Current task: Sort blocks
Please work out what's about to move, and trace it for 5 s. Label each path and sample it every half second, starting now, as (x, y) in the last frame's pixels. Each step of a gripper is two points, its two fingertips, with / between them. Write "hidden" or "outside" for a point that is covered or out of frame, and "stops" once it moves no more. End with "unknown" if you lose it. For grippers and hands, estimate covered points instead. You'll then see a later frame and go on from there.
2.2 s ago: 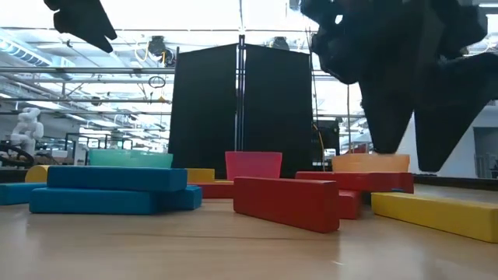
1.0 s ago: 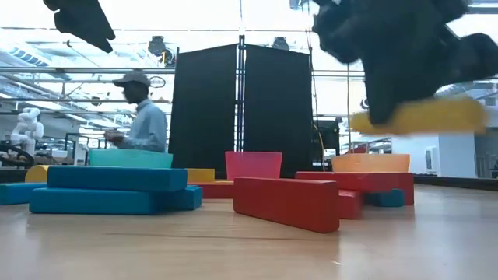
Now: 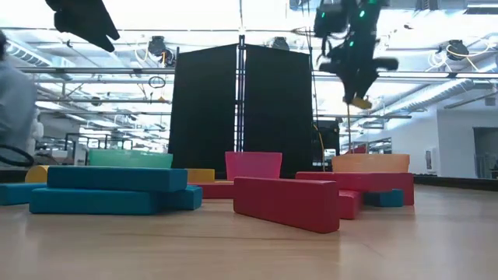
long yellow block: (360, 102) (359, 126) hidden hidden hidden hidden hidden hidden hidden hidden hidden
orange bowl: (370, 167) (370, 167) (367, 167) (359, 168) (354, 168) stops
flat yellow block: hidden hidden hidden hidden hidden hidden hidden hidden hidden (286, 166) (298, 114)
robot's right gripper: (351, 103)/(356, 103) (347, 139)/(352, 138) (345, 163)/(350, 164) (332, 159)/(351, 164) (313, 96)/(326, 110) (294, 93)/(309, 105) (280, 140)/(304, 149) (273, 169)/(301, 177) (289, 194)/(303, 195) (280, 173)/(288, 174) (292, 112)/(296, 113)

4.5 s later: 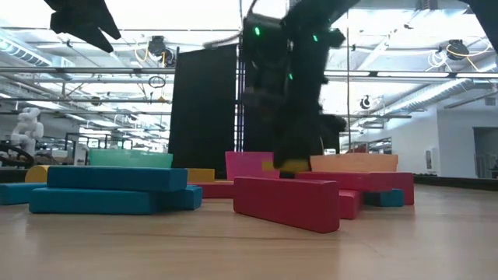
flat yellow block: (286, 166) (299, 111) (342, 125) hidden hidden hidden hidden hidden hidden hidden hidden
robot's left gripper: (112, 52)/(120, 39) (112, 52)/(120, 39) (113, 51)/(122, 39) (113, 51)/(123, 38) (113, 51)/(123, 39) (113, 51)/(123, 39) (113, 51)/(122, 39) (110, 45)/(117, 34) (102, 29)/(105, 11) stops
robot's right gripper: (279, 167)/(287, 168) (294, 109)/(298, 110) (343, 124)/(347, 125) (346, 159)/(351, 160) (336, 166)/(351, 167) (297, 86)/(310, 102) (220, 51)/(227, 71) (200, 121)/(206, 131) (197, 127)/(195, 129) (194, 144)/(190, 142) (192, 169)/(187, 164)

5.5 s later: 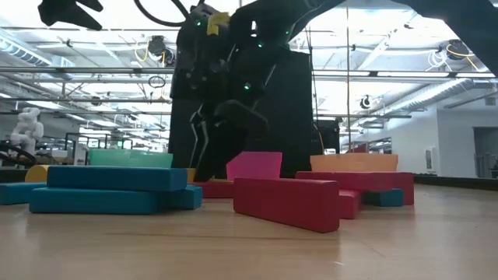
yellow block: (199, 177) (203, 176) (242, 116) (290, 100) (325, 116) (341, 139) (344, 154) hidden hidden hidden hidden
robot's right gripper: (193, 182)/(189, 177) (194, 179)/(193, 176) (210, 84)/(211, 86) (291, 101)/(292, 101) (318, 111)/(320, 112) (338, 138)/(340, 139) (330, 156)/(334, 156) (331, 155)/(337, 156) (285, 75)/(284, 93) (239, 99)/(236, 111) (242, 171)/(239, 176)

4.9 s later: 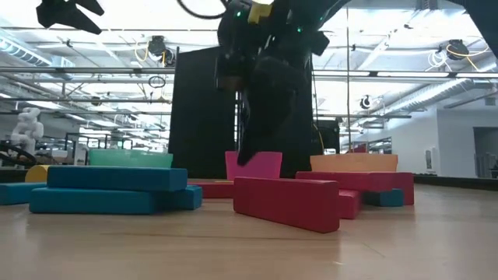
yellow block: (226, 185) (226, 183) (214, 163) (273, 106) (322, 118) (337, 152) (337, 155) hidden hidden hidden hidden
robot's left gripper: (102, 34)/(106, 16) (102, 34)/(105, 17) (102, 34)/(105, 17) (102, 34)/(105, 17) (104, 33)/(108, 17) (103, 34)/(108, 17) (104, 34)/(108, 17) (102, 35)/(106, 17) (105, 63)/(97, 58) (110, 101)/(90, 97) (96, 138)/(69, 136)
robot's right gripper: (240, 159)/(237, 165) (246, 196)/(244, 195) (233, 184)/(233, 184) (279, 97)/(278, 98) (339, 119)/(340, 119) (343, 155)/(345, 155) (335, 170)/(337, 170) (319, 138)/(328, 140) (318, 38)/(323, 45) outside/(366, 10) outside

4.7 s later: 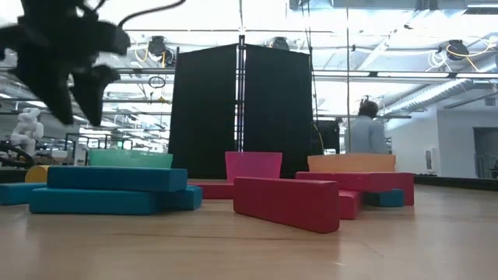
thick yellow block: (48, 177) (49, 177) (54, 177) hidden (131, 153) (215, 109) (296, 74) (337, 98) (348, 135) hidden hidden
robot's left gripper: (95, 128)/(69, 127) (106, 141)/(89, 134) (106, 174)/(85, 172) (103, 189)/(81, 190) (131, 169)/(125, 167) (252, 75)/(256, 70) (303, 70)/(310, 65) (340, 93)/(348, 88) (349, 131)/(358, 125) (343, 142)/(357, 136) (352, 108)/(371, 96)

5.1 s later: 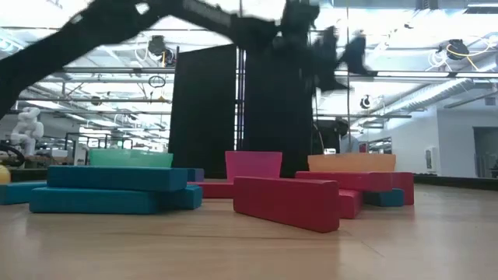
rounded yellow block: (1, 177) (9, 177) (13, 177) (13, 177) (13, 177) (13, 177) (13, 177) (16, 177) (33, 161) (114, 135) (235, 172)
robot's left gripper: (357, 79)/(374, 67) (243, 10)/outside outside (92, 67)/(46, 44) (2, 99)/(37, 94) outside/(11, 142) outside/(10, 185) outside/(11, 200) outside/(17, 170) (142, 95)/(150, 90) (214, 73)/(215, 72)

